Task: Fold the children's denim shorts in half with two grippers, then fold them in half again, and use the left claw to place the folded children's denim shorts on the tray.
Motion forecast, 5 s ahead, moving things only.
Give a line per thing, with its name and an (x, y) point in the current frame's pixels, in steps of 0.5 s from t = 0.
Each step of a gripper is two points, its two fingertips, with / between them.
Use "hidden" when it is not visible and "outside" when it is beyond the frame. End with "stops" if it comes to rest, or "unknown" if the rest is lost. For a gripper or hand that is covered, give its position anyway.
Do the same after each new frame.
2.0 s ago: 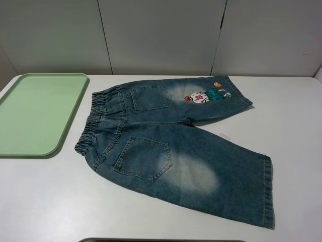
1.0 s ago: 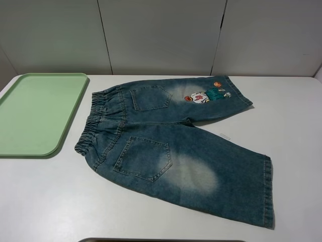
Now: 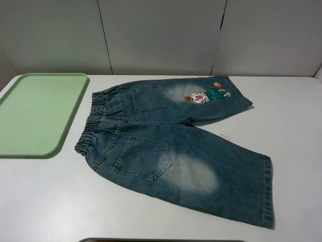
left gripper: outside outside outside (16, 123)/(11, 182) (47, 130)/(43, 176) (60, 139)/(57, 183) (69, 146)/(66, 189) (78, 141)/(73, 179) (85, 142)/(78, 177) (87, 142)/(79, 177) (88, 142)/(80, 177)
right gripper: outside outside outside (310, 158)/(318, 209) (296, 156)/(298, 202) (278, 165)/(279, 210) (257, 174)/(257, 218) (242, 186)/(240, 231) (237, 189)/(236, 233) (236, 188)/(235, 230) (237, 188)/(237, 229)

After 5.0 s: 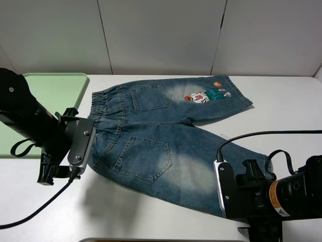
children's denim shorts: (177, 145) (178, 145) (179, 143) (181, 143) (181, 143) (181, 143) (177, 143) (170, 143) (163, 141) (158, 131) (152, 121)
left gripper: (88, 142)/(80, 177) (87, 142)/(80, 177) (87, 143)/(79, 178) (88, 141)/(77, 176) (93, 140)/(81, 171) (96, 143)/(90, 160) (91, 151)/(89, 157) (82, 158)/(80, 165) (73, 161)/(72, 168) (65, 143)/(64, 149) (59, 127)/(57, 133)
right gripper: (237, 188)/(237, 229) (241, 188)/(239, 219) (247, 194)/(248, 209) (251, 198)/(252, 205) (252, 198)/(253, 204) (251, 198)/(252, 204) (250, 192)/(251, 198) (247, 180)/(248, 186) (243, 165)/(243, 171) (224, 131)/(224, 137) (207, 100)/(206, 106)

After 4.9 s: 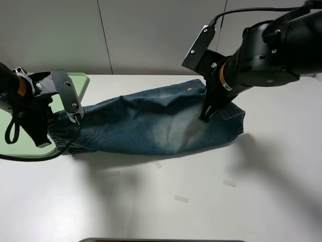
children's denim shorts: (153, 122) (146, 117) (144, 115) stops
left gripper: (58, 128)/(57, 133) (60, 125)/(58, 130) (61, 107)/(55, 120) (59, 88)/(55, 103) outside outside outside outside outside outside outside
right gripper: (209, 102)/(208, 108) (197, 88)/(196, 93) (177, 69)/(178, 81) (177, 41)/(184, 57) outside outside outside outside outside outside outside

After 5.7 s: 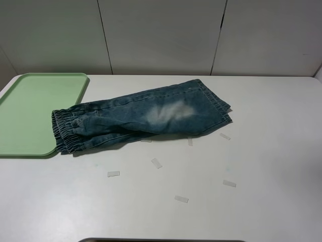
children's denim shorts: (142, 115) (142, 115) (142, 115) (142, 115) (142, 115) (142, 115) (142, 115) (169, 115) (194, 114) (185, 113) (168, 115)
right gripper: outside (194, 53)/(226, 48) (195, 87)/(220, 83) (199, 90)/(222, 88) (197, 92)/(218, 90) (202, 100)/(223, 98) (203, 105)/(212, 104) (231, 104)/(236, 104) (255, 99)/(258, 98) (226, 90)/(230, 89) (180, 94)/(185, 93)

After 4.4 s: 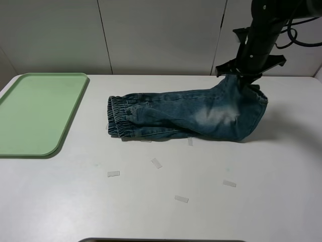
children's denim shorts: (191, 112) (170, 115) (162, 115) (156, 115) (155, 117) stops
right gripper: (241, 88)/(245, 88) (189, 93)/(194, 93) (160, 95)/(164, 95) (131, 96)/(137, 95) (105, 93)/(115, 91) (103, 97)/(115, 96) (151, 86)/(163, 89) (216, 69)/(228, 72) (298, 70)/(312, 83) outside outside

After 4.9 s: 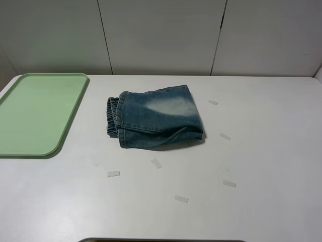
left gripper: outside outside outside outside outside outside outside outside outside (0, 111)/(30, 91) (71, 109)/(100, 94)

